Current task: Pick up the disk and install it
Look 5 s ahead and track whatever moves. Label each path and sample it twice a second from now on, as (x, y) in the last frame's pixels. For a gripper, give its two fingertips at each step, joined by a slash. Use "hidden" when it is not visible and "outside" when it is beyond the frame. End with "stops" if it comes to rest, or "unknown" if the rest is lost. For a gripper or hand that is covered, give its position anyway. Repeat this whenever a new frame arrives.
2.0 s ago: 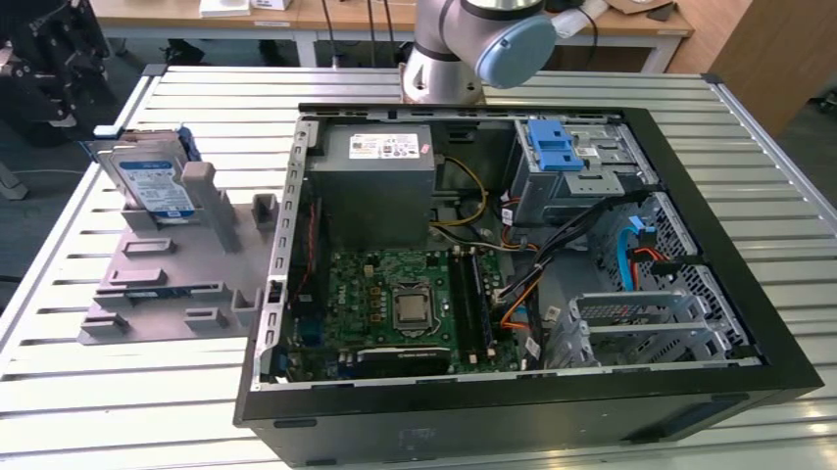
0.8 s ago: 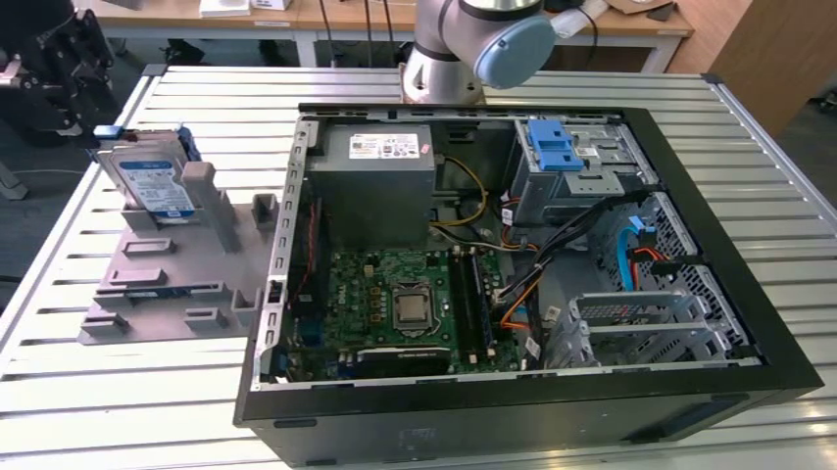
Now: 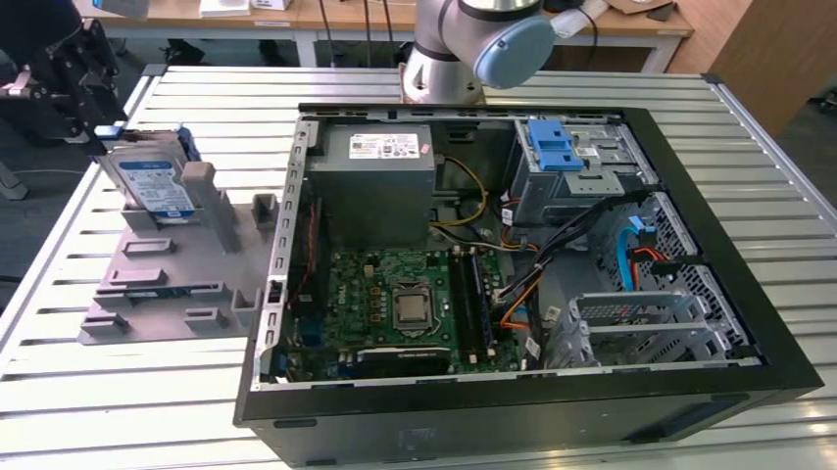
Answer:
gripper: (117, 123)/(97, 155) (119, 129)/(101, 160) (120, 135)/(103, 162) (119, 141)/(106, 163) (119, 144)/(108, 163) (119, 146)/(109, 163) (120, 146)/(109, 164) (121, 148)/(110, 165) stops

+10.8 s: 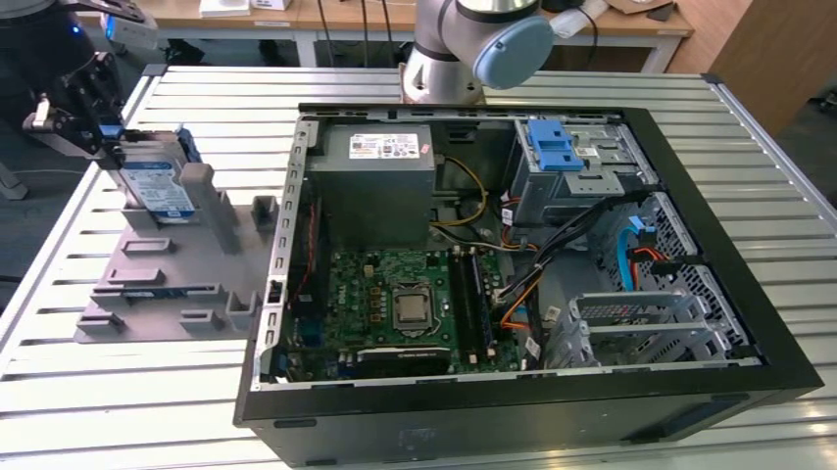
hard disk in blue caddy: (156, 179) (156, 179) (155, 179) (155, 178) (155, 177) (154, 177) (153, 174) (151, 172) (150, 168) stops
gripper: (123, 150)/(112, 170) (124, 150)/(112, 170) (124, 151)/(113, 170) (123, 153)/(114, 168) (123, 153)/(114, 168) (122, 151)/(113, 167) (120, 148)/(111, 164) (118, 144)/(108, 160) (116, 141)/(106, 156) stops

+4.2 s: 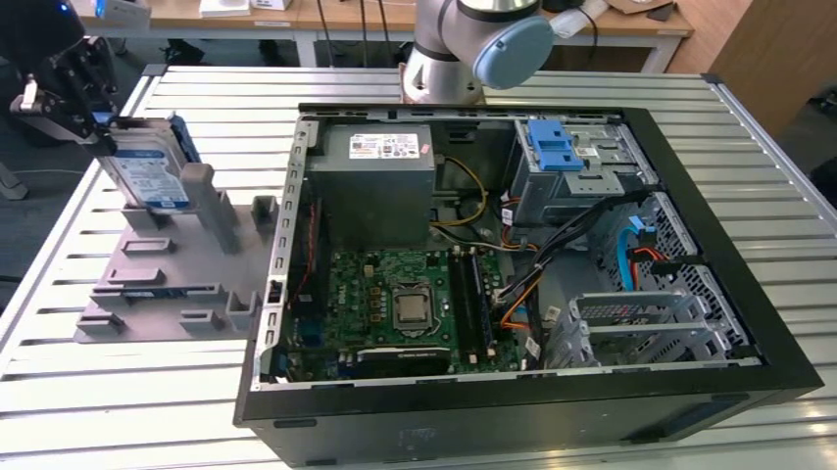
hard disk in blue caddy: (149, 167) (148, 165) (147, 162) (146, 160) (144, 157) (143, 155) (142, 151) (141, 149) (139, 147) stops
gripper: (115, 140)/(105, 155) (113, 137)/(104, 153) (112, 135)/(102, 151) (111, 133)/(101, 149) (109, 130)/(99, 146) (107, 127)/(97, 143) (105, 124)/(95, 140) (104, 122)/(93, 137) (102, 119)/(92, 135) (100, 117)/(90, 132) (98, 113)/(87, 129)

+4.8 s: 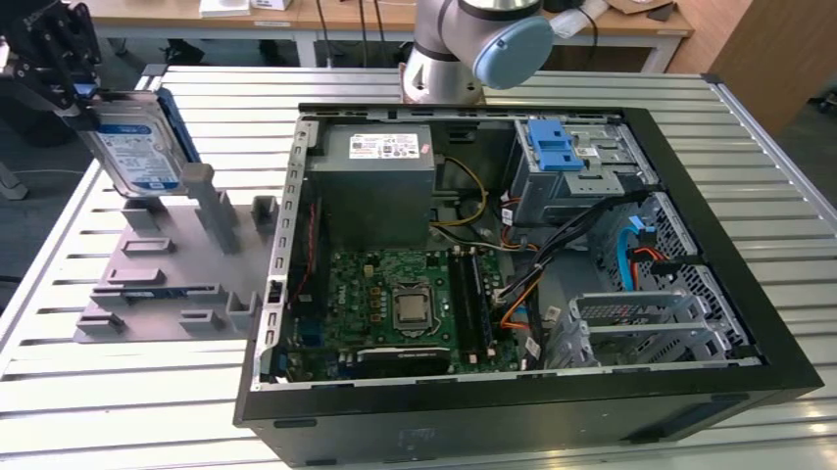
hard disk in blue caddy: (137, 144) (135, 140) (133, 136) (131, 132) (129, 127) (127, 124) (127, 122) (126, 122) (125, 120) stops
gripper: (99, 115)/(88, 130) (97, 111)/(86, 126) (94, 106)/(83, 122) (91, 102)/(80, 117) (88, 97)/(77, 113) (86, 93)/(74, 109) (85, 91)/(73, 107) (84, 91)/(72, 106) (83, 89)/(71, 104) stops

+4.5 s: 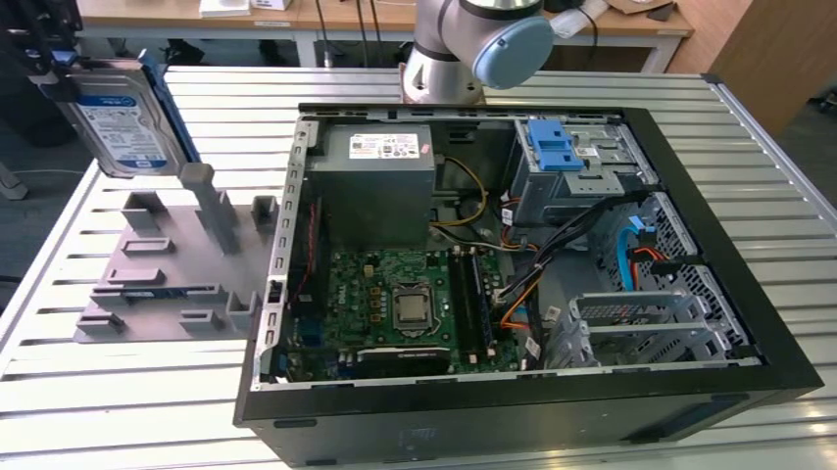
hard disk in blue caddy: (124, 117) (123, 115) (122, 113) (121, 111) (120, 108) (118, 104) (116, 101) (114, 98) (113, 95) stops
gripper: (82, 86)/(69, 102) (80, 84)/(68, 99) (78, 81)/(66, 97) (76, 78)/(64, 93) (74, 74)/(61, 89) (72, 70)/(59, 86) (70, 67)/(57, 83) (68, 64)/(54, 79) (66, 61)/(52, 76) stops

